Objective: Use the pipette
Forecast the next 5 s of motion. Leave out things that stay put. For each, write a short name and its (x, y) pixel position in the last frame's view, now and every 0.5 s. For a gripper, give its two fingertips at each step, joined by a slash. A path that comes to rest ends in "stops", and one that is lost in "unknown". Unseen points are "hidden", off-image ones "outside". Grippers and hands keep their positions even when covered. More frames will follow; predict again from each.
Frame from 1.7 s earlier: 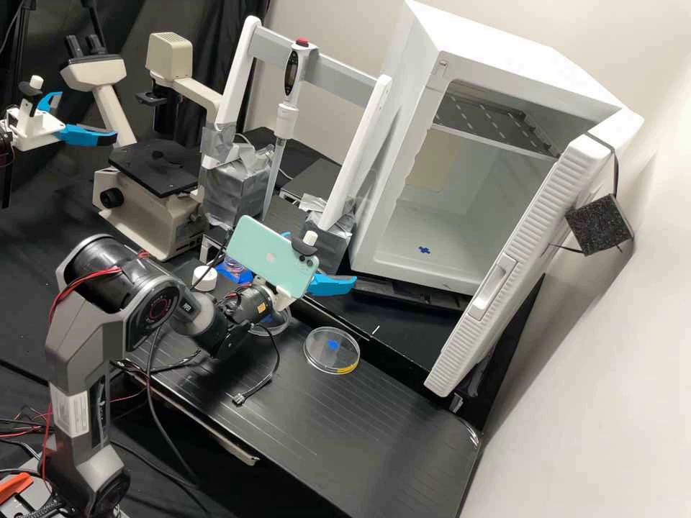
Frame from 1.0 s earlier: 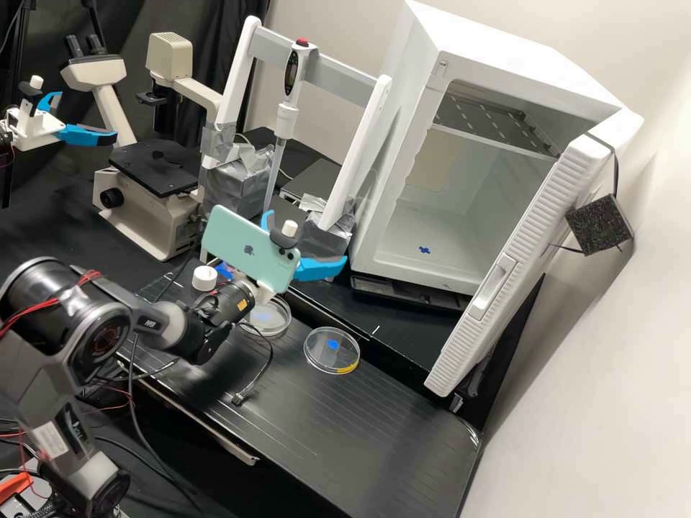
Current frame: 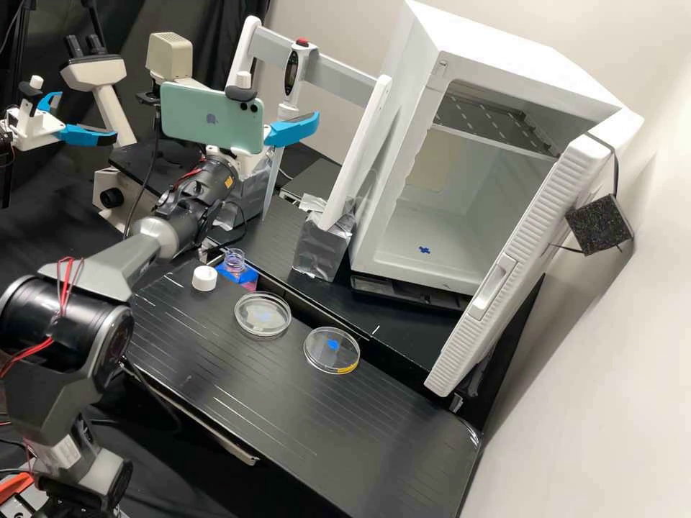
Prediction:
robot's right gripper: (314, 119)/(237, 99) (326, 122)/(253, 103) (311, 105)/(291, 99) (311, 110)/(291, 106) (310, 110)/(291, 106) (309, 110)/(289, 106) (302, 111)/(282, 107) (303, 111)/(282, 107) (303, 111)/(282, 106) (310, 102)/(290, 97) (313, 102)/(292, 96)

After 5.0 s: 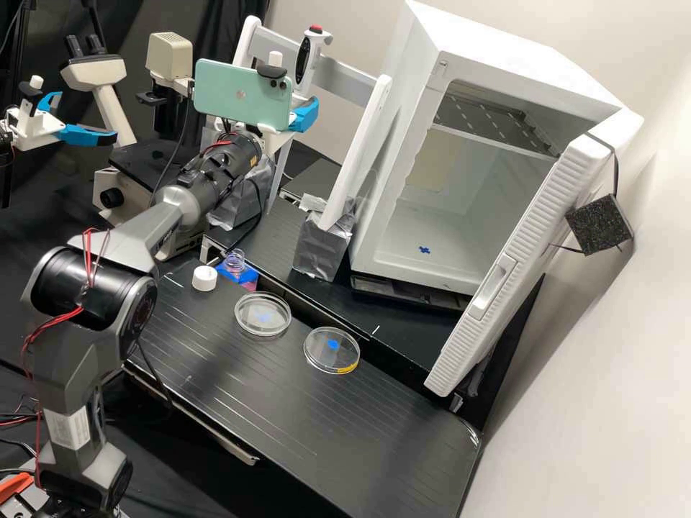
white pipette with red button: (294, 112) (288, 123) (282, 135) (274, 146) (265, 158) (257, 171) (254, 179) (242, 183) (241, 188) (245, 194) (247, 195)
robot's right gripper: (313, 102)/(292, 96) (317, 117)/(296, 107) (303, 140)/(282, 130) (294, 136)/(273, 127) (289, 149)/(268, 140) (277, 161)/(257, 153) (275, 171)/(255, 162) (257, 172)/(237, 165) (255, 181)/(235, 174) (263, 195)/(244, 188) (265, 188)/(245, 180)

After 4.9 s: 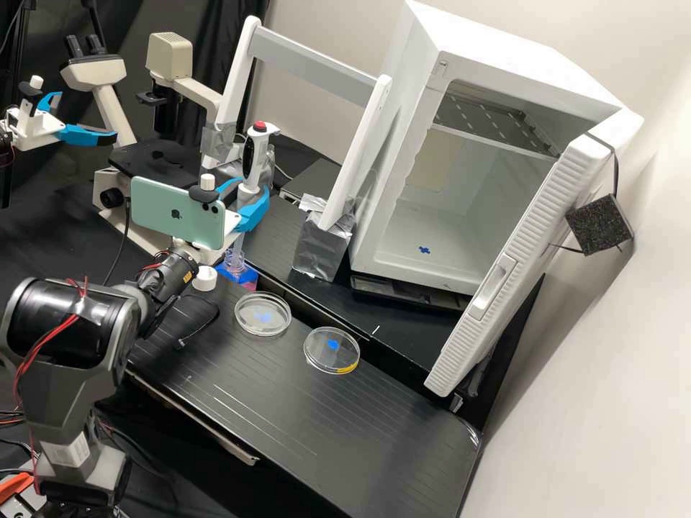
white pipette with red button: (247, 199) (247, 180) (252, 169) (265, 175) (285, 200) (289, 213) (291, 220) (290, 195) (288, 163) (285, 131) (298, 122)
robot's right gripper: (264, 193)/(244, 185) (265, 163)/(243, 155) (270, 161)/(248, 153) (285, 158)/(262, 147) (306, 186)/(283, 175) (313, 204)/(289, 192) (315, 217)/(292, 204) (313, 214)/(290, 201) (276, 149)/(251, 142) (293, 112)/(271, 106) (320, 111)/(299, 104)

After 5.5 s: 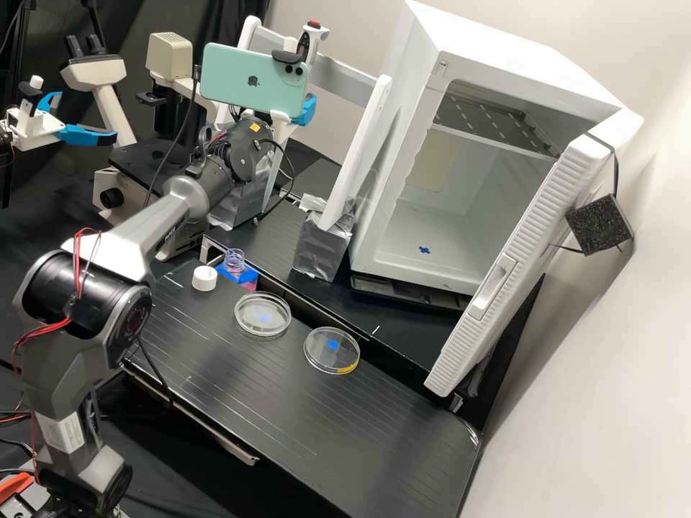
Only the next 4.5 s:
white pipette with red button: (290, 109) (293, 120) (287, 119) (281, 118) (287, 121) stops
robot's right gripper: (313, 98)/(292, 91) (316, 109)/(295, 103) (298, 110)/(278, 102) (290, 105)/(269, 99) (308, 112)/(287, 104) (306, 111)/(286, 103) (331, 125)/(257, 98) (340, 133)/(268, 106) (334, 140)/(258, 111) (342, 252)/(277, 212)

